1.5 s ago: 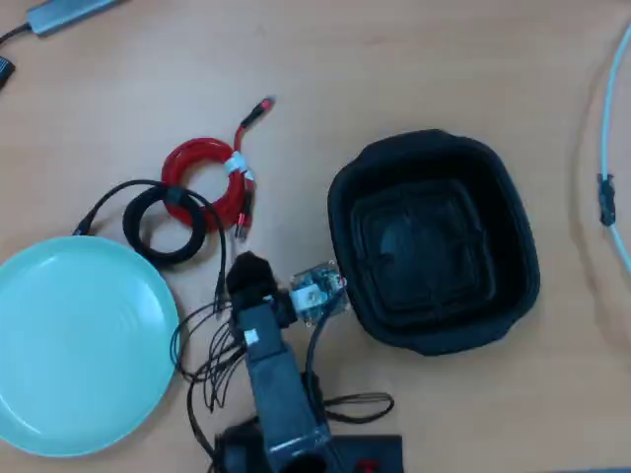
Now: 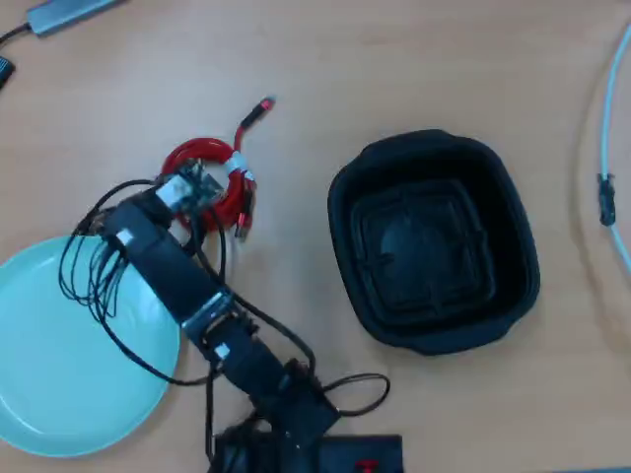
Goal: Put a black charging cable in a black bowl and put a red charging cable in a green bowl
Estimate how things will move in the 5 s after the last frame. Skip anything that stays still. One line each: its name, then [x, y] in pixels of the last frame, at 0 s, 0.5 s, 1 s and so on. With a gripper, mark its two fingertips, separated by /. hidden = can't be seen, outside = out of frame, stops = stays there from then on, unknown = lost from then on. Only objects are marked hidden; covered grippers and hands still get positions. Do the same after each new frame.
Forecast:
black coiled charging cable: [165, 227] [164, 230] [163, 234] [165, 233] [169, 232] [173, 234] [181, 233] [183, 233] [188, 233] stops
red coiled charging cable: [211, 179] [207, 182] [203, 185] [193, 189] [185, 200] [181, 207] [191, 205] [191, 205] [196, 202] stops
gripper: [146, 199]/[150, 241] [166, 173]/[160, 214] [171, 197]/[168, 215] [167, 207]/[166, 212] [160, 201]/[160, 206] [160, 202]/[160, 207] [172, 198]/[171, 203] [174, 198]/[174, 202] [174, 161]/[172, 196] [189, 171]/[187, 204] [195, 182]/[192, 212]

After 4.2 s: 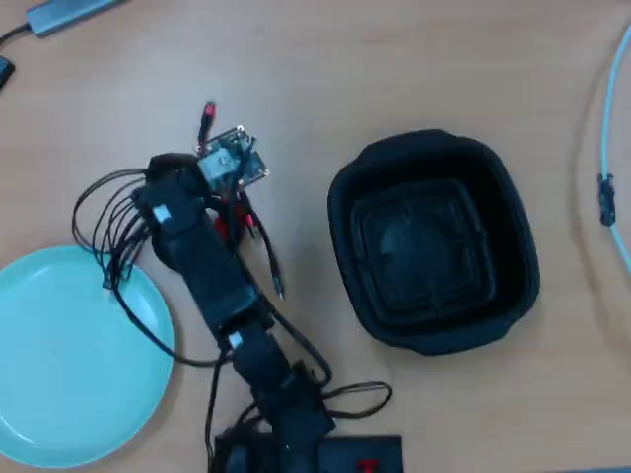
black coiled charging cable: [191, 233] [191, 233] [188, 239] [185, 235] [189, 233] [189, 233] [188, 236] [184, 243] [195, 232] [220, 219] [273, 217]
gripper: [177, 162]/[175, 198] [192, 176]/[190, 207] [193, 201]/[192, 212] [183, 191]/[183, 201] [196, 213]/[196, 213] [193, 175]/[191, 206] [187, 178]/[186, 216] [192, 212]/[192, 217] [198, 203]/[198, 205] [232, 188]/[231, 190] [307, 186]/[306, 188]

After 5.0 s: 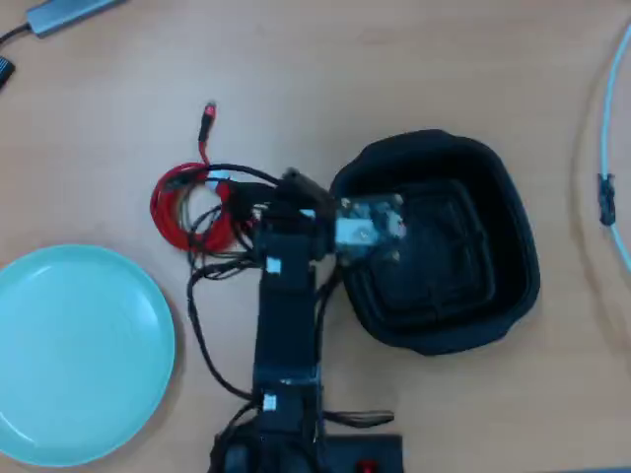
black coiled charging cable: [270, 217] [319, 217] [368, 220] [417, 224] [435, 232] [445, 241] [453, 252] [456, 256] stops
red coiled charging cable: [199, 200] [199, 200] [199, 200] [199, 200] [199, 200] [199, 200] [199, 200] [199, 200] [199, 200] [199, 200] [185, 200]
square black bowl: [434, 242] [434, 242] [434, 242] [434, 242] [434, 243] [436, 249] [442, 257] stops
gripper: [302, 185]/[300, 187] [359, 180]/[357, 182] [392, 172]/[390, 174] [433, 182]/[432, 183] [474, 189]/[472, 190] [480, 222]/[478, 224] [475, 169]/[443, 221] [307, 119]/[312, 172] [193, 194]/[212, 240] [184, 228]/[187, 273] [179, 224]/[180, 257]

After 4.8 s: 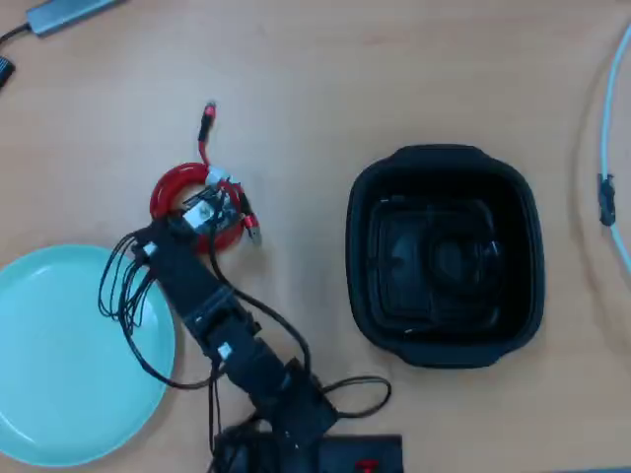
red coiled charging cable: [199, 200] [163, 199] [128, 198] [80, 260] [39, 345] [55, 353] stops
gripper: [178, 217]/[180, 262] [187, 245]/[187, 246] [169, 220]/[169, 221] [38, 320]/[39, 321] [41, 365]/[42, 366] [51, 344]/[84, 372] [94, 277]/[106, 295] [239, 184]/[243, 193] [284, 218]/[287, 227] [298, 271]/[299, 280] [302, 305]/[303, 313]

